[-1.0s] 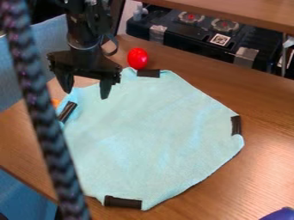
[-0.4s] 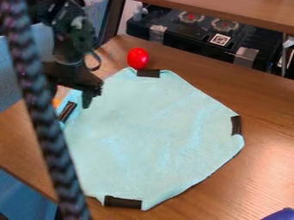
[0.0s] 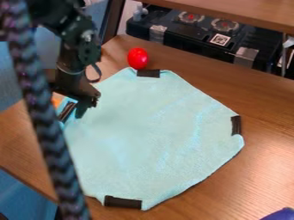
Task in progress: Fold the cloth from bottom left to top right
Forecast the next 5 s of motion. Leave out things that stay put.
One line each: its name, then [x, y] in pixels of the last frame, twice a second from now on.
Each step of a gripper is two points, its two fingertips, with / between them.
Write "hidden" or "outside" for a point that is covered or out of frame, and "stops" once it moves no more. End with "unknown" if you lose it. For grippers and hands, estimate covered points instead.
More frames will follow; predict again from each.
light blue cloth: [144, 137] [144, 137] [144, 137] [144, 137] [144, 137] [145, 137] [149, 136] [157, 137] [165, 138] [172, 135] [177, 134]
black robot gripper: [45, 106]/[78, 118] [48, 106]/[80, 120] [51, 107]/[82, 121] [53, 108]/[75, 120] [58, 113]/[66, 118] [66, 109]/[72, 112] [101, 97]/[106, 100] [142, 101]/[147, 103] [183, 105]/[188, 106] [205, 110]/[211, 112] [218, 113]/[224, 115]

